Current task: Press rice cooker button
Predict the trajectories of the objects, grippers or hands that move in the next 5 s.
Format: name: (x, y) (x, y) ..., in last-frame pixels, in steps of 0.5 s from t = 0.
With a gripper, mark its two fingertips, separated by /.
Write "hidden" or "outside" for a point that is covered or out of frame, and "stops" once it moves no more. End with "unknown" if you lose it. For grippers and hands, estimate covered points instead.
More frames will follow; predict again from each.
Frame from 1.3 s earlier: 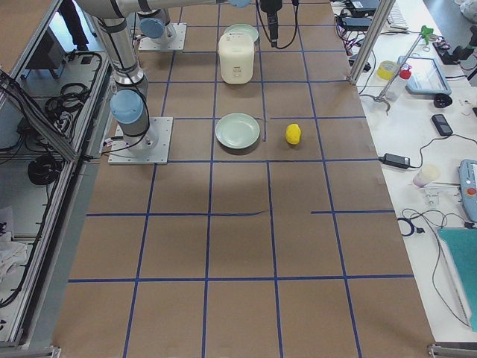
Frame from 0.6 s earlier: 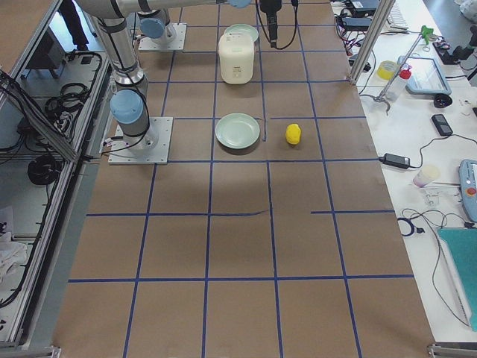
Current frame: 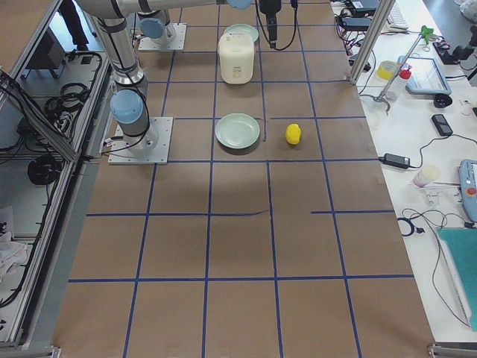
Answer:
robot's right gripper: (272, 33)/(273, 47) (267, 38)/(268, 46) (251, 42)/(251, 42) (238, 47)/(238, 47) (237, 48)/(237, 48) (238, 50)/(238, 50) (238, 51)/(238, 51) (238, 51)/(238, 51) (238, 51)/(238, 51) (240, 48)/(240, 48) (252, 38)/(253, 46)

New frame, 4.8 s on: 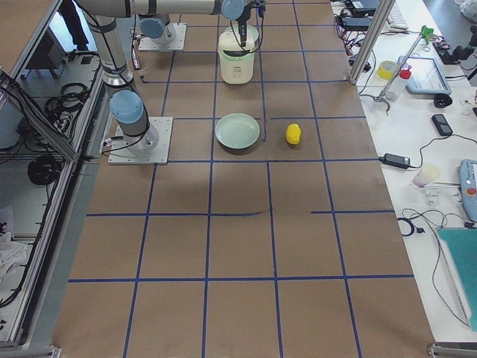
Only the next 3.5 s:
white rice cooker: (236, 57) (236, 50) (236, 45) stops
robot's right gripper: (244, 43)/(245, 46) (261, 32)/(262, 44) (271, 29)/(273, 43) (277, 29)/(279, 44) (278, 31)/(281, 45) (275, 31)/(278, 46) stops

